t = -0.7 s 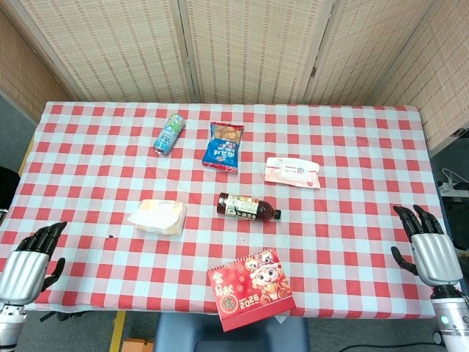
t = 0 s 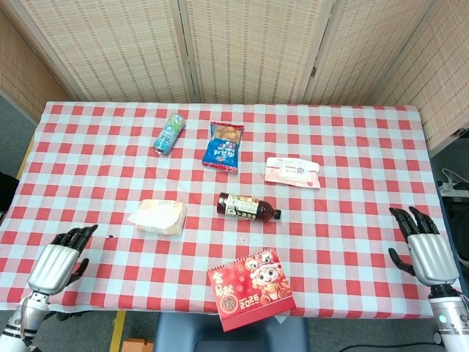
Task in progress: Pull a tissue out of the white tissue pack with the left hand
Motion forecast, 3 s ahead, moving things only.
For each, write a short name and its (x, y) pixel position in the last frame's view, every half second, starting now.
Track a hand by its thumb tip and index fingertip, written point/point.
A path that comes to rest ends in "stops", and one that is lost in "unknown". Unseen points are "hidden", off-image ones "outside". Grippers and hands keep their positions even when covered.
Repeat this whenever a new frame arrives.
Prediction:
white tissue: (155, 217) (155, 217) (155, 217) (154, 217) (149, 204) (135, 186) (96, 181)
left hand: (87, 260)/(97, 225) (122, 237)/(134, 206) (139, 230)/(147, 209) (145, 221)/(151, 206) (134, 198)/(140, 183) (113, 173)/(119, 159) (86, 169)/(92, 155)

